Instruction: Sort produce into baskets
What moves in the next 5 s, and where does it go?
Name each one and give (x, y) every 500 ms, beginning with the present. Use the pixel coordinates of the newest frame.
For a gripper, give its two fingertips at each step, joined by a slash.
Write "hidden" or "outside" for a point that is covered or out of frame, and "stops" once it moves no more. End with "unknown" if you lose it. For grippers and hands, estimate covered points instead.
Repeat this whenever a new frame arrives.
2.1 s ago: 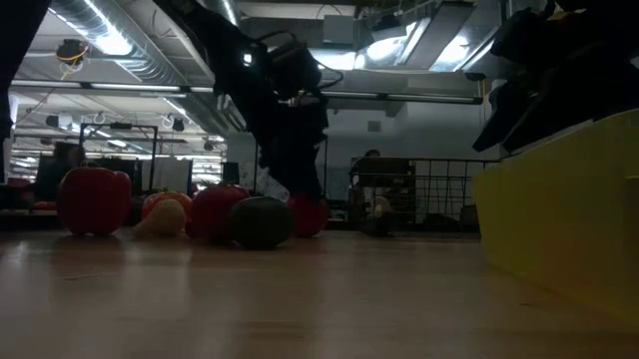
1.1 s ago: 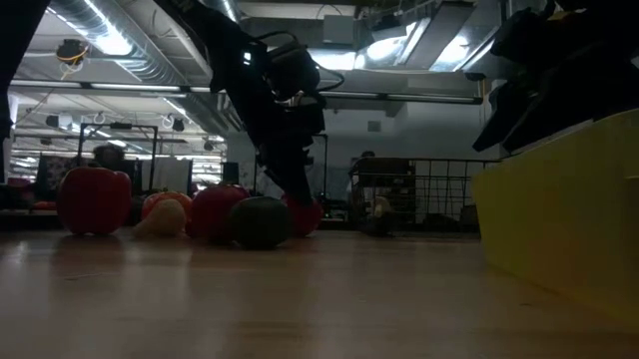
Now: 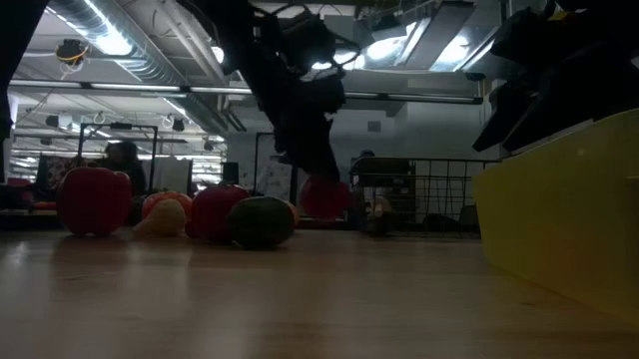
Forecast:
red tomato: (324, 197) (391, 201) (419, 211) (409, 216) (416, 217) (408, 217) (411, 218) (412, 219) (420, 219) (430, 215) (438, 212)
robot's left gripper: (330, 182)/(338, 179) (375, 132)/(388, 114) (392, 104)/(405, 73) (392, 105)/(403, 81) (398, 120)/(412, 99) (397, 126)/(412, 106) (390, 167)/(414, 148) (401, 197)/(423, 193) (401, 222)/(420, 229) (413, 224)/(427, 229) (415, 221)/(427, 228)

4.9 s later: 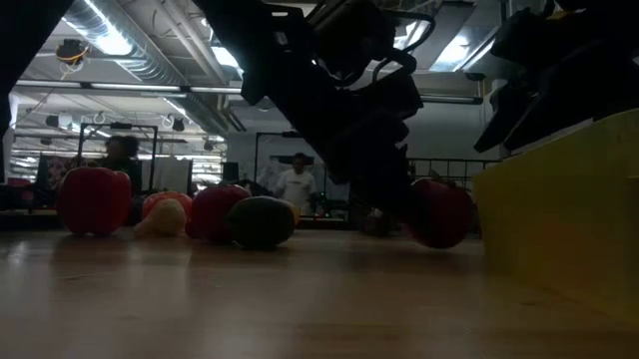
red tomato: (438, 212) (445, 168) (491, 85) (554, 45) (581, 65) hidden hidden hidden hidden hidden hidden
robot's left gripper: (415, 222)/(427, 228) (421, 189)/(431, 193) (466, 106)/(484, 84) (541, 66)/(589, 10) (554, 105)/(612, 57) (546, 122)/(612, 66) (527, 108)/(592, 33) (405, 103)/(421, 67) (314, 147)/(337, 133) (278, 194)/(310, 189) (272, 212)/(304, 211)

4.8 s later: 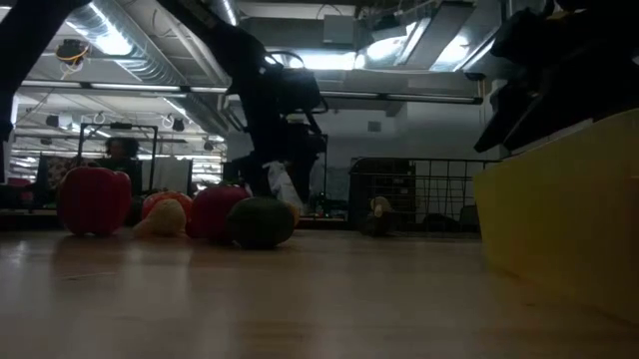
orange: (281, 216) hidden hidden (318, 140) (370, 132) (457, 120) (527, 113) (535, 126) (559, 143) hidden hidden
robot's left gripper: (273, 205)/(305, 203) (267, 226)/(300, 226) (272, 226)/(295, 227) (295, 183)/(316, 177) (382, 102)/(406, 66) (467, 85)/(506, 28) (532, 155)/(592, 84) (528, 161)/(589, 89) (528, 163)/(603, 64) (498, 125)/(533, 31) (320, 154)/(337, 120)
robot's right gripper: (506, 147)/(479, 152) (506, 147)/(479, 152) (506, 147)/(480, 152) (506, 146)/(479, 152) (466, 105)/(453, 117) (441, 19)/(433, 48) (439, 8)/(431, 39) (439, 8)/(431, 39) (439, 7)/(431, 39) (441, 12)/(433, 42) (445, 21)/(436, 48)

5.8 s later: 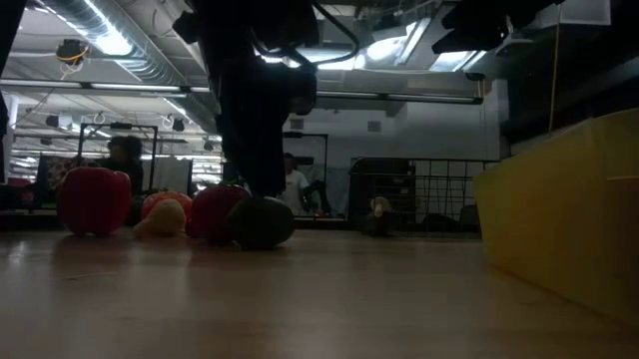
dark green avocado: (261, 222) (260, 222) (259, 222) (350, 158) (455, 84) (531, 111) (538, 138) (532, 147) (534, 152) (537, 161) (537, 163)
red tomato: (221, 213) (208, 213) (196, 212) stops
robot's left gripper: (269, 201)/(279, 190) (261, 220)/(270, 217) (258, 222)/(265, 222) (323, 173)/(336, 158) (446, 85)/(471, 40) (516, 131)/(551, 82) (519, 156)/(559, 111) (510, 167)/(566, 107) (516, 150)/(565, 79) (485, 129)/(524, 71) (393, 111)/(416, 71)

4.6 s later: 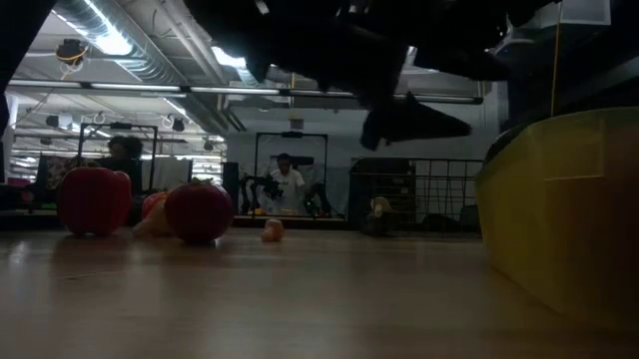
small beige ginger piece: (272, 230) (272, 230) (271, 230) (270, 230) (271, 228) (287, 215) (364, 135) (377, 118) (373, 168) (371, 204) hidden
robot's left gripper: (470, 127)/(506, 75) (378, 111)/(399, 73) (284, 196)/(305, 194) (268, 222)/(283, 224) (265, 231)/(275, 233) (280, 225)/(285, 225) (370, 139)/(377, 134) (379, 114)/(385, 110) (368, 137)/(375, 134) (358, 124)/(371, 119) (297, 98)/(309, 88)

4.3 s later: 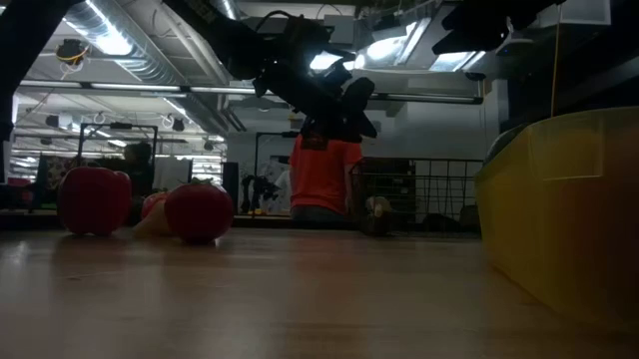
red tomato: (199, 212) (199, 212) (199, 212) (199, 212) (199, 212) (199, 212) (199, 212) (199, 212) (199, 212) (205, 211) (262, 173)
robot's left gripper: (363, 139)/(376, 134) (322, 103)/(334, 95) (287, 104)/(299, 91) (236, 121)/(240, 104) (205, 155)/(199, 143) (205, 171)/(202, 160) (197, 179)/(193, 170) (202, 182)/(201, 167) (195, 218)/(193, 215) (194, 221)/(195, 221) (246, 200)/(258, 186)

